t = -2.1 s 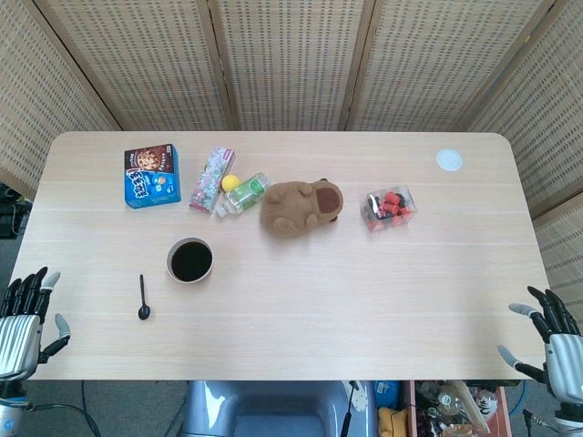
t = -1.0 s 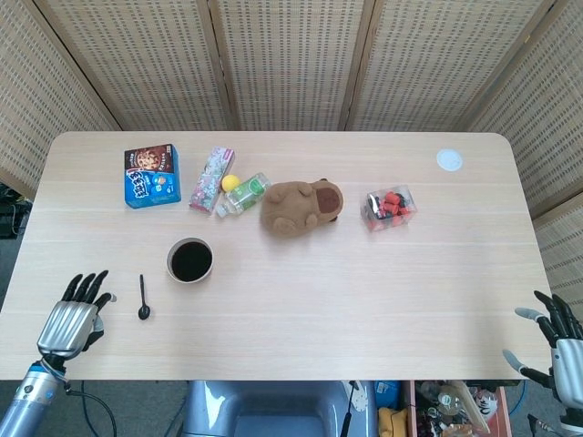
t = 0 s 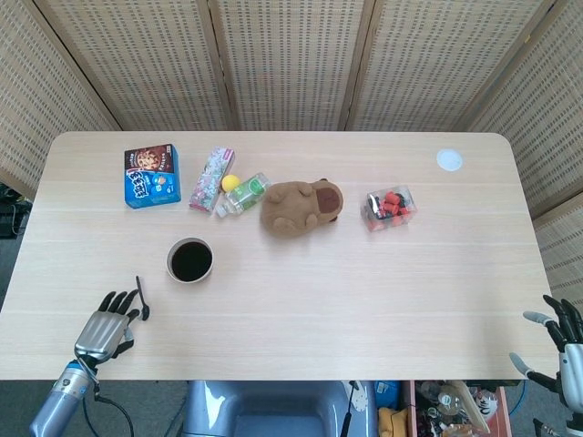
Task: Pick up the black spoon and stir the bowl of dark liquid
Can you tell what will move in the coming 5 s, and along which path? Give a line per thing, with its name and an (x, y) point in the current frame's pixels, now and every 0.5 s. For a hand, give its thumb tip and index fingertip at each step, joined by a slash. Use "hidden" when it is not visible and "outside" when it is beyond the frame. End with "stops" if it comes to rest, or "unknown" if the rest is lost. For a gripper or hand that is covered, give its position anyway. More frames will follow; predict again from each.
black spoon: (143, 300) (137, 304) (139, 310) (139, 313) (139, 313) (139, 313) (140, 310) (142, 304) (142, 303) (144, 299) (144, 298)
left robot hand: (128, 329)/(140, 317) (139, 322)/(151, 310) (138, 320)/(148, 306) (126, 329)/(127, 299) (131, 324)/(133, 295) (136, 320)/(138, 292) (139, 313)/(141, 286) (142, 306)/(144, 280) (142, 306)/(142, 290) (143, 295)/(143, 290) (141, 295)/(141, 290)
right robot hand: (511, 354)/(525, 314) (515, 356)/(529, 316) (517, 357)/(532, 318) (516, 356)/(530, 317) (516, 357)/(531, 317) (518, 358)/(533, 318) (520, 360)/(535, 320) (521, 362)/(537, 322) stops

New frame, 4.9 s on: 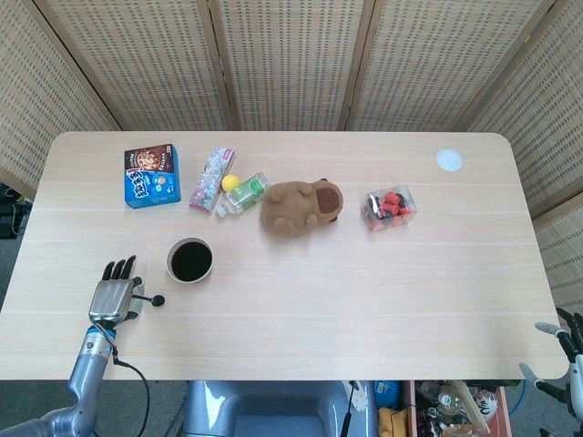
black spoon: (144, 299) (144, 298) (144, 298) (143, 296) (140, 287) (138, 261) (153, 249) (174, 240) (187, 244) stops
left robot hand: (141, 295)/(142, 290) (138, 294)/(138, 290) (138, 294)/(138, 290) (138, 293)/(138, 288) (133, 284)/(133, 279) (127, 258)/(130, 252) (148, 247)/(153, 240) (175, 241)/(179, 236) (186, 244)/(192, 239) stops

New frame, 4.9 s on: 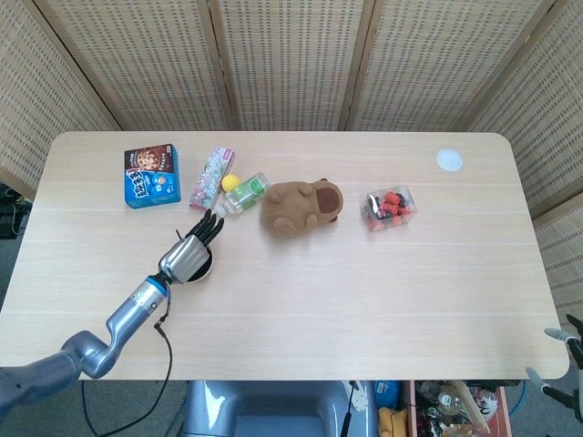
left robot hand: (184, 247)/(189, 241) (194, 243)/(200, 238) (190, 251)/(195, 245) (184, 244)/(189, 239) (194, 250)/(200, 244) (186, 248)/(191, 242) (188, 249)/(194, 243) (188, 252)/(197, 243) (186, 252)/(196, 242) (186, 252)/(200, 237) (183, 251)/(205, 220)

